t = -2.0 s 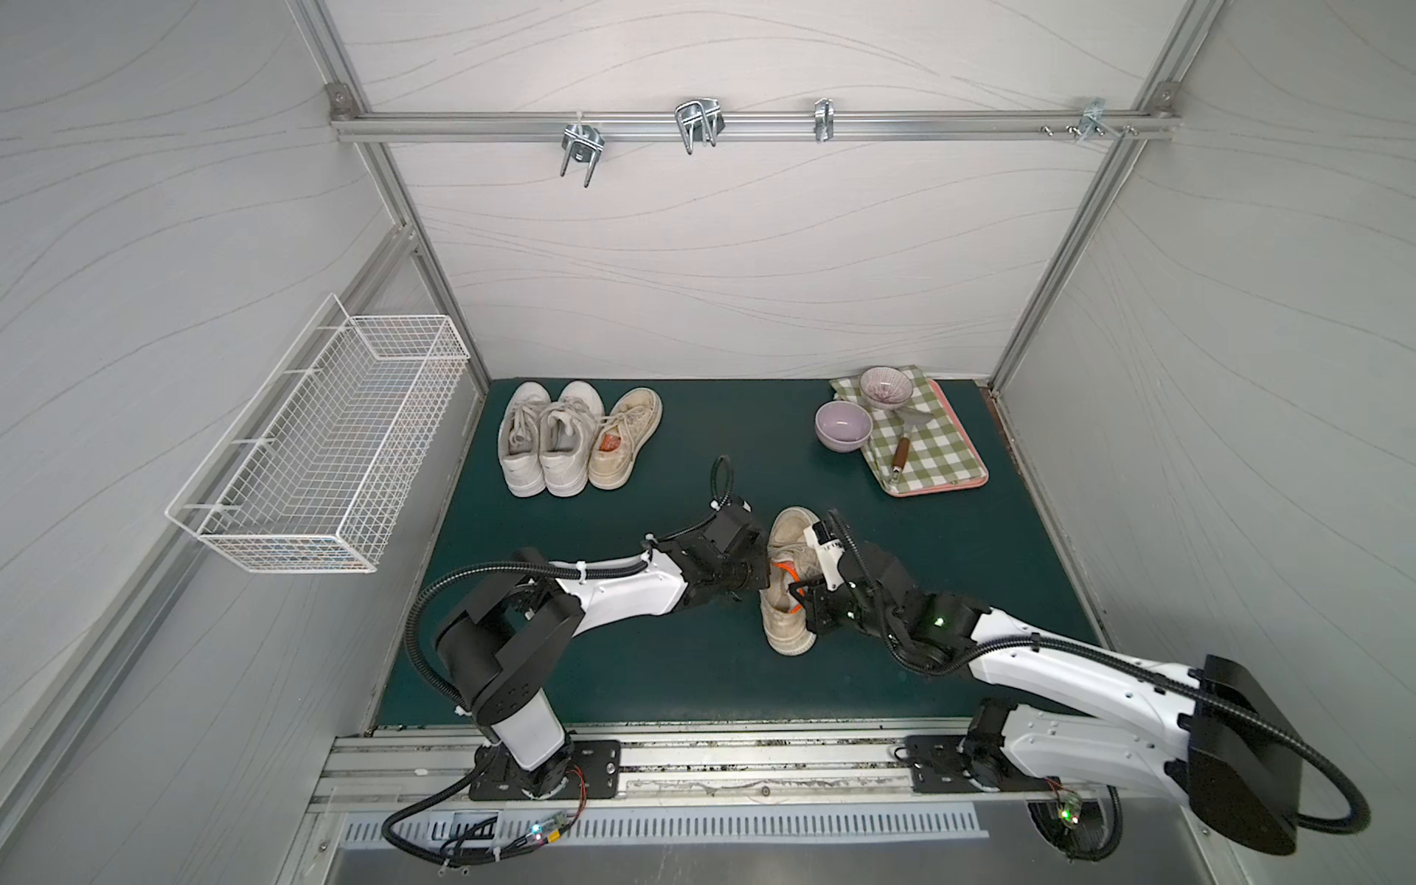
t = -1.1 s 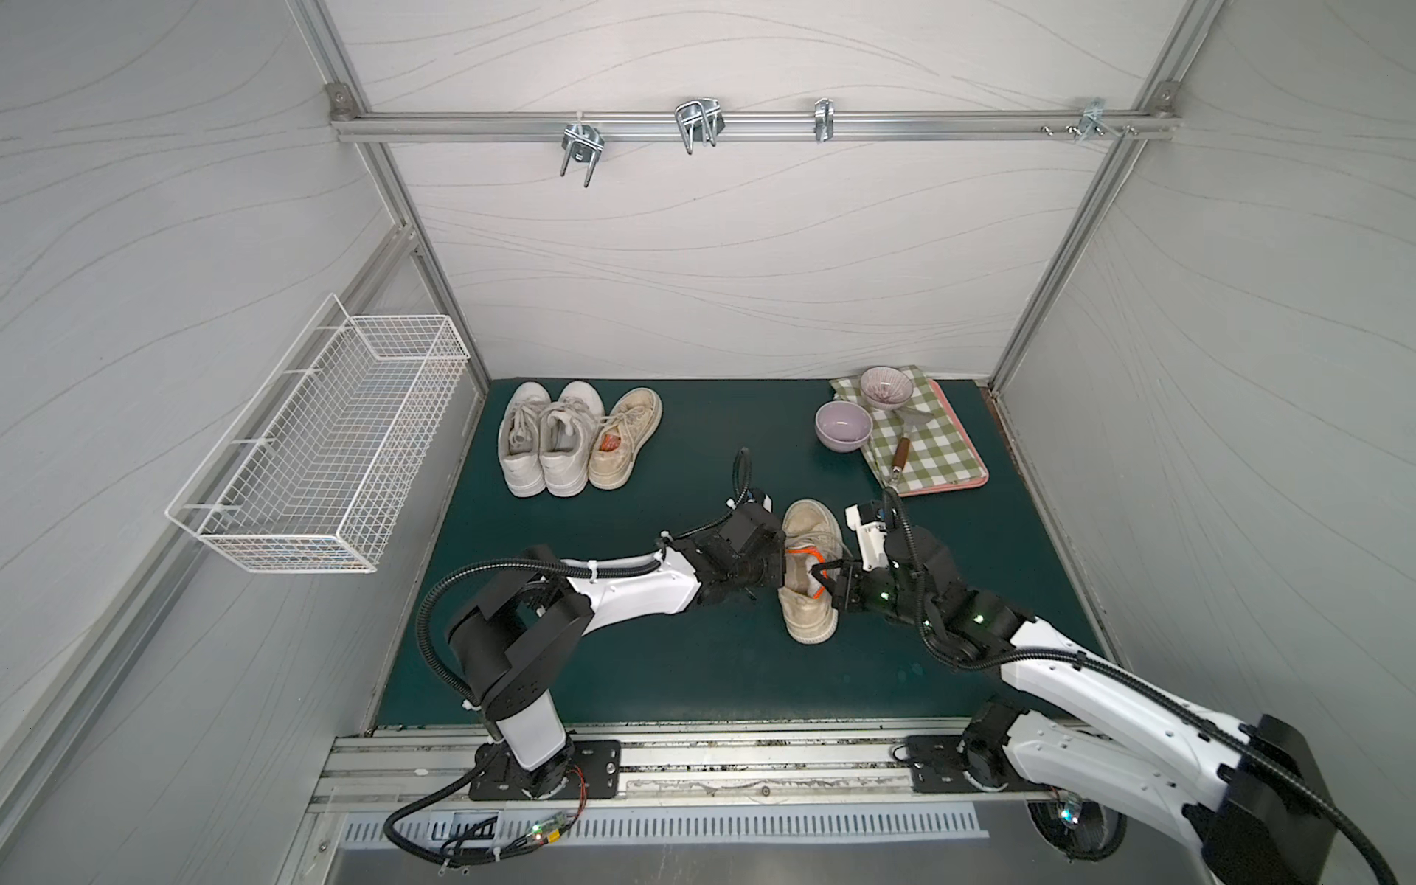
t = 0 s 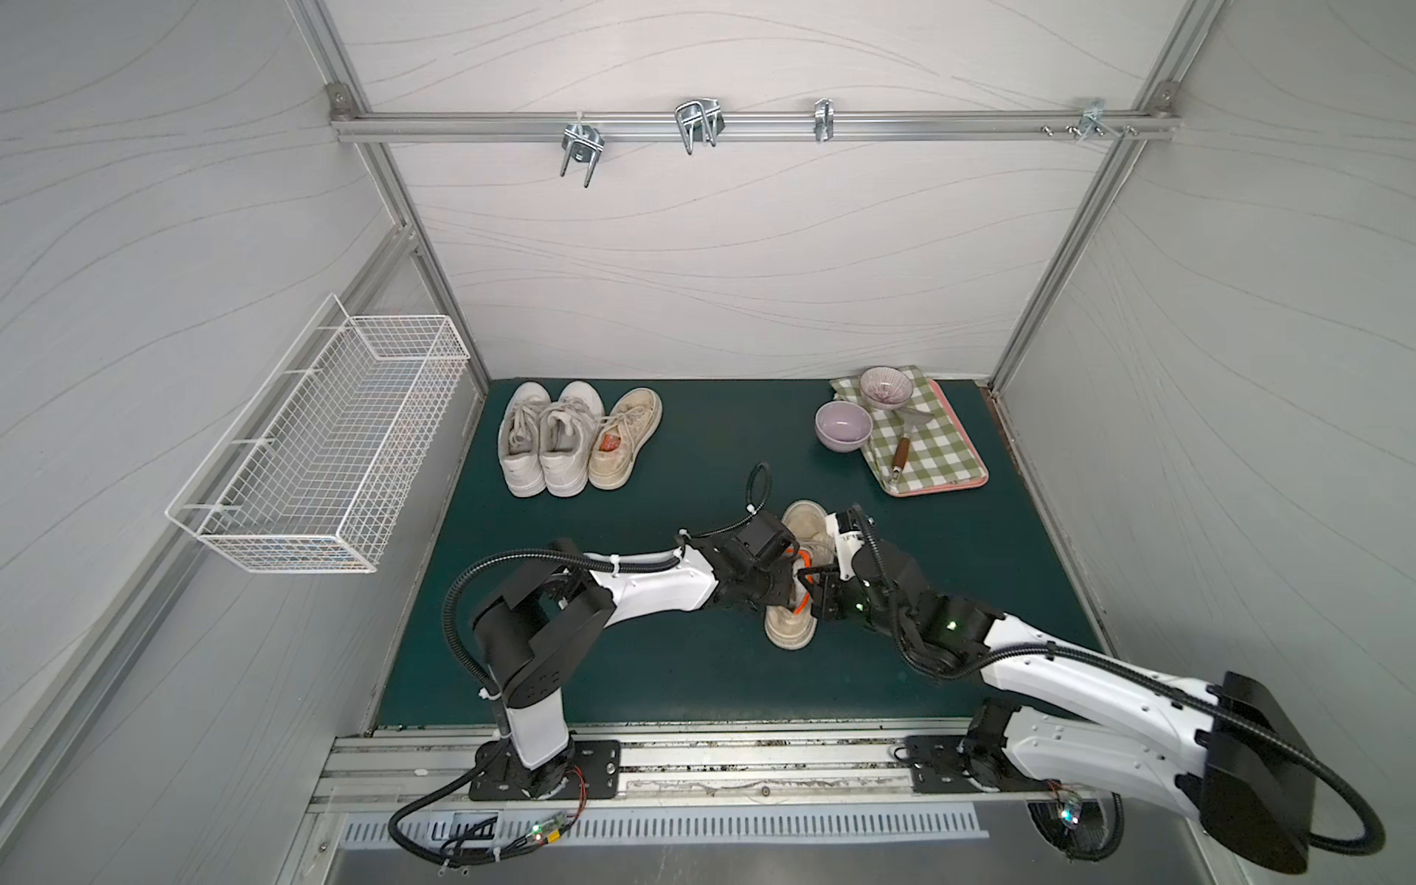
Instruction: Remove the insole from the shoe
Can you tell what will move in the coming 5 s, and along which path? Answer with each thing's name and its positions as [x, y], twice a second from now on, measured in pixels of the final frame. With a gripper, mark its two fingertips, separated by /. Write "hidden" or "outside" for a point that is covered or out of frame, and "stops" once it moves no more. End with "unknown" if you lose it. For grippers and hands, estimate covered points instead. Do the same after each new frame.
beige sneaker: [796, 575] [772, 555] [750, 533] [757, 451] stops
red-orange insole: [801, 569] [810, 538] [847, 540] [878, 562] [874, 572] [871, 567] [868, 559] stops
left gripper: [792, 606]/[792, 591] [781, 582]/[781, 566] [754, 555]/[754, 542] [754, 469]/[754, 456] [761, 457]/[761, 445] [756, 466]/[755, 445] [729, 529]/[723, 500] [718, 539]/[710, 506] [696, 485]/[687, 453] [665, 454]/[673, 434] [644, 445]/[662, 434]
right gripper: [799, 582]/[801, 571] [812, 566]/[814, 558] [847, 566]/[850, 558] [874, 584]/[876, 573] [868, 587]/[872, 574] [859, 584]/[868, 572] [849, 582]/[871, 577] [844, 584]/[877, 577] [845, 595]/[873, 590] [847, 608]/[870, 611] [850, 617]/[872, 624]

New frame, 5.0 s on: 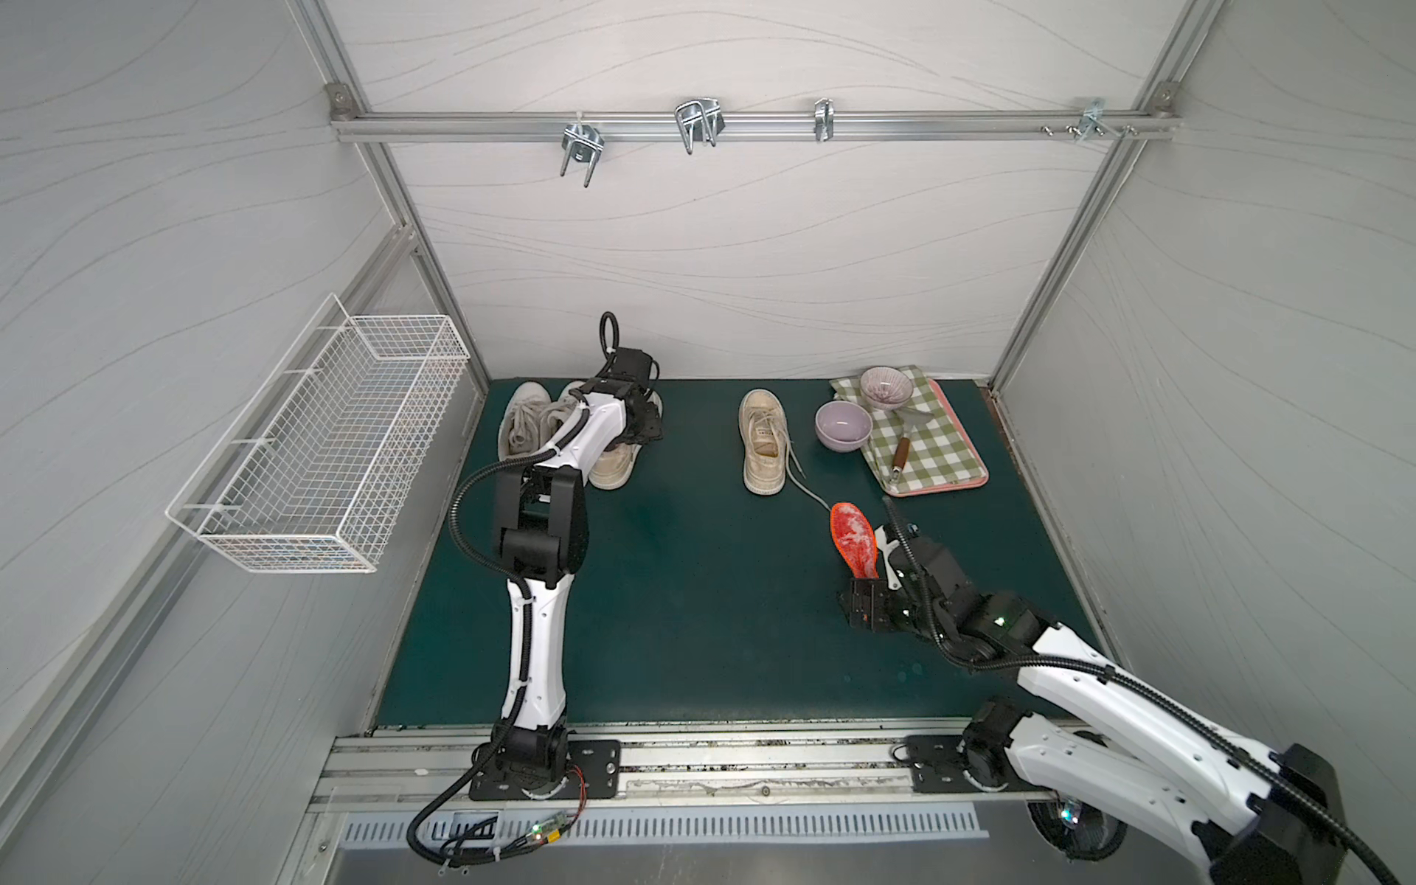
beige sneaker: [624, 438] [626, 440] [648, 485] [656, 539] [689, 576] [705, 584] [710, 586] [710, 586] [713, 587] [735, 595] [754, 604]
left gripper: [644, 445]/[662, 434] [639, 449]/[655, 440] [665, 490]/[683, 479] [674, 547]/[692, 536] [708, 595]/[728, 582] [723, 607]/[743, 593] [712, 611]/[726, 591] [709, 614]/[715, 590] [708, 618]/[708, 592] [723, 625]/[725, 604] [739, 632]/[741, 614]
right gripper: [850, 617]/[872, 624] [852, 619]/[874, 626] [854, 619]/[876, 626] [854, 619]/[876, 624] [849, 618]/[871, 624] [846, 616]/[868, 623] [843, 617]/[863, 622] [831, 617]/[837, 603] [819, 618]/[814, 589] [805, 622]/[799, 594] [789, 623]/[785, 600]

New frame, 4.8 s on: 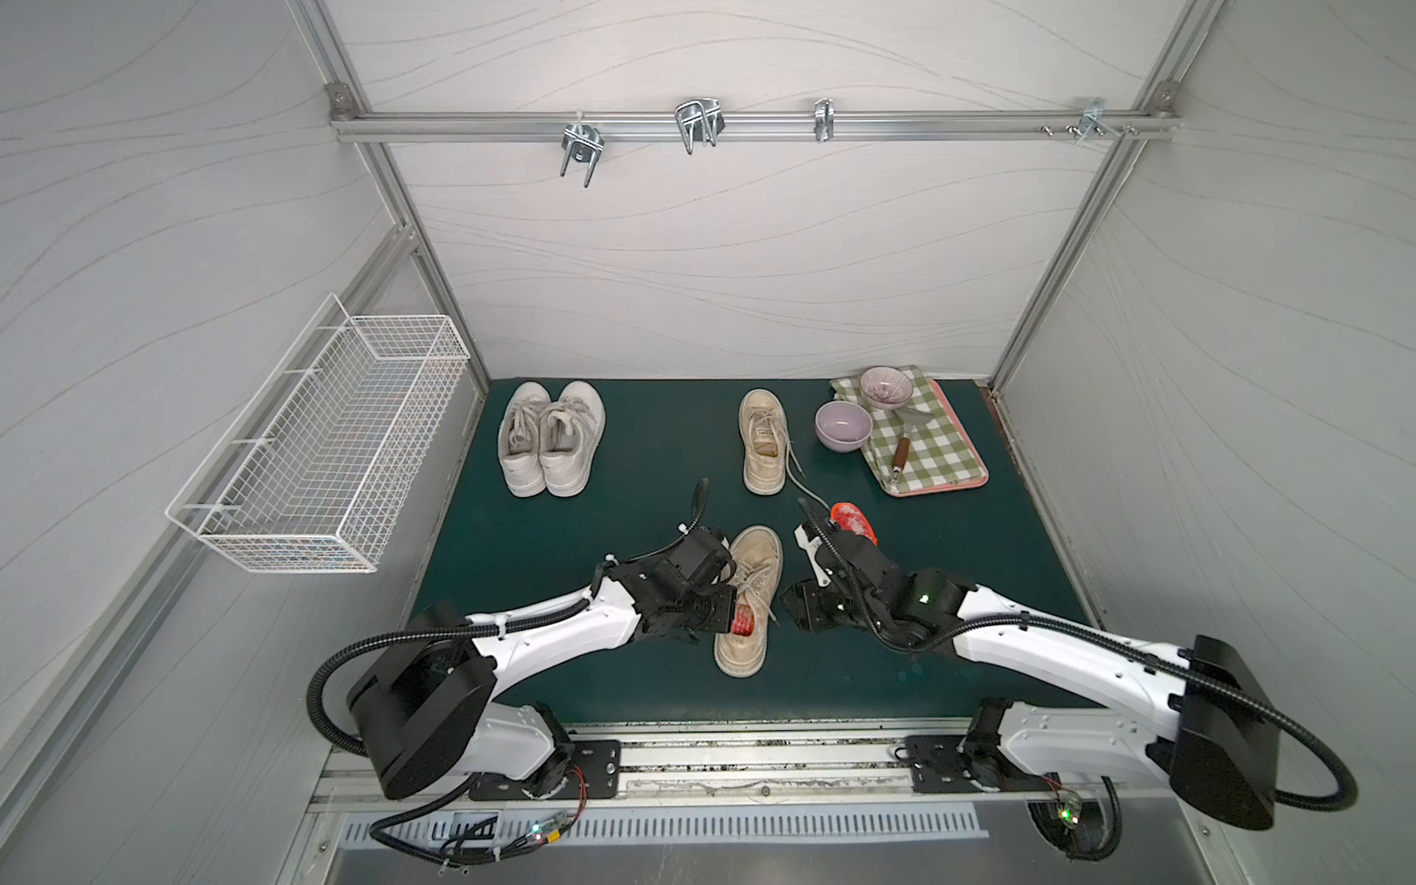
beige sneaker: [748, 600] [763, 611] [763, 609] [767, 605] [770, 602] [769, 602] [766, 605] [762, 604] [754, 598] [741, 592] [725, 579]
left gripper: [732, 628]/[735, 611] [748, 637]/[750, 619] [748, 637]/[752, 619] [747, 632]/[751, 614] [745, 628]/[749, 610] [743, 630]/[747, 612] [739, 628]/[744, 610] [734, 625]/[739, 607] [723, 619]/[728, 601] [713, 613]/[717, 595] [698, 605]/[700, 587]
right gripper: [796, 624]/[790, 597] [779, 622]/[777, 604] [785, 626]/[783, 602] [792, 627]/[789, 598] [796, 626]/[792, 595] [798, 625]/[794, 595] [806, 621]/[802, 592] [815, 613]/[812, 589] [831, 600]/[830, 584] [850, 592]/[850, 577] [873, 586]/[872, 568]

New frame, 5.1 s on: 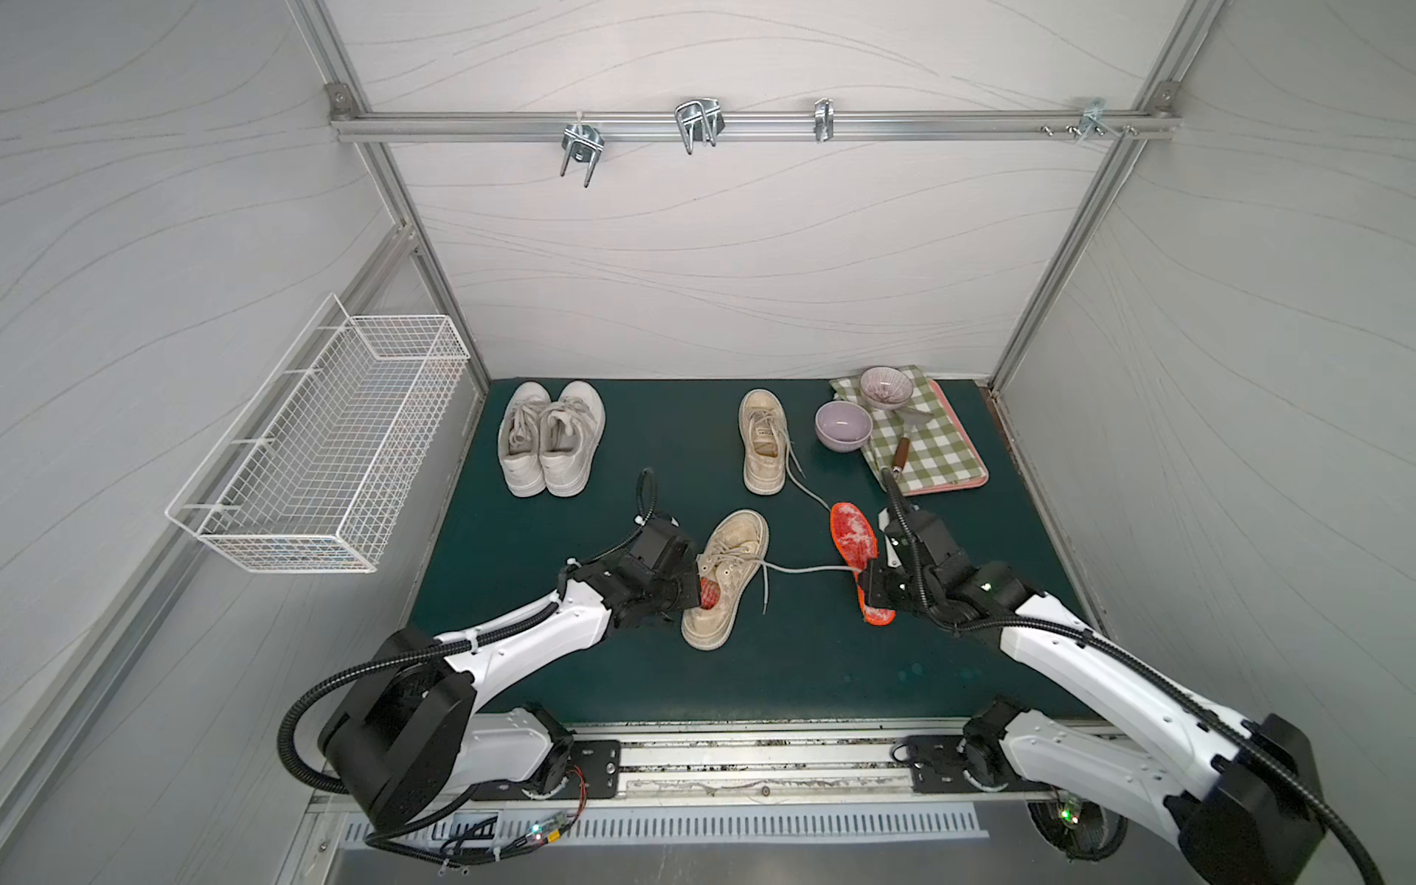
beige sneaker: [726, 580] [740, 591] [752, 602] [763, 611] [774, 622] [782, 629] [783, 632] [761, 619] [740, 590] [752, 587] [761, 589]
left gripper: [699, 606]/[701, 589] [721, 623]/[725, 604] [739, 637]/[743, 617] [748, 648]/[752, 628] [757, 657]/[763, 635] [758, 661]/[766, 637] [756, 663]/[765, 638] [743, 657]/[752, 633] [736, 628]/[742, 608] [759, 625]/[764, 605] [771, 623]/[775, 604]
right gripper: [867, 593]/[865, 571] [812, 604]/[810, 575] [777, 611]/[772, 577] [785, 613]/[777, 577] [781, 604]/[774, 573] [774, 566]/[782, 551] [770, 537]/[790, 535] [781, 544]/[801, 544] [809, 595]/[813, 574] [810, 619]/[803, 587] [804, 617]/[794, 587]

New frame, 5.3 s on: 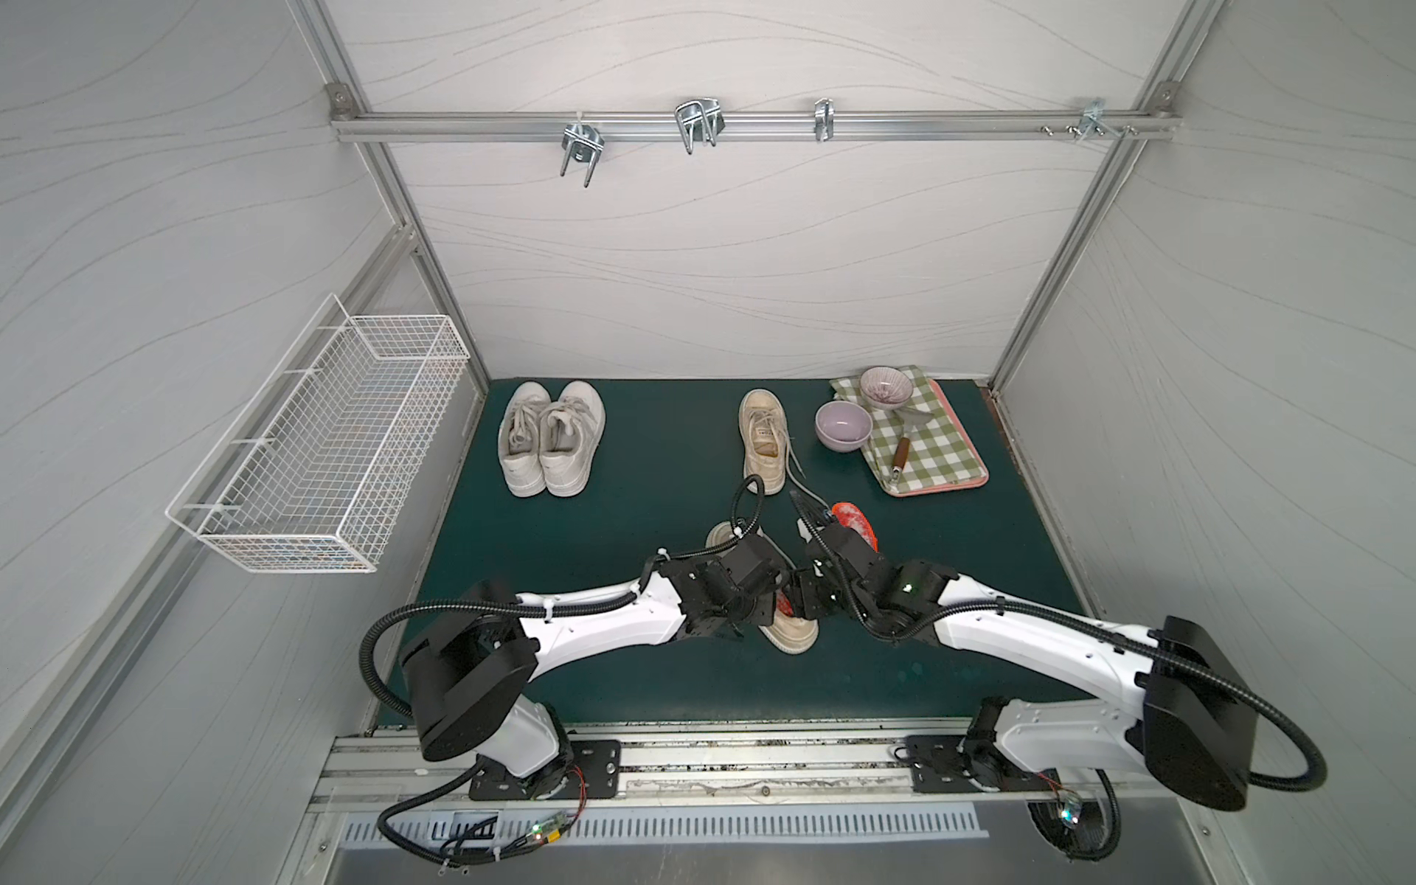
left gripper: [772, 619]/[777, 602] [765, 619]/[768, 602] [761, 626]/[765, 608] [754, 626]/[759, 608] [750, 619]/[754, 602] [746, 613]/[750, 595] [741, 611]/[743, 593] [748, 617]/[752, 600] stops
right gripper: [803, 615]/[792, 586] [790, 622]/[777, 593] [781, 615]/[772, 586] [785, 615]/[779, 584] [787, 615]/[780, 584] [788, 615]/[781, 584] [799, 606]/[792, 575] [785, 623]/[778, 592] [774, 633]/[763, 604] [772, 623]/[764, 595] [774, 619]/[766, 596]

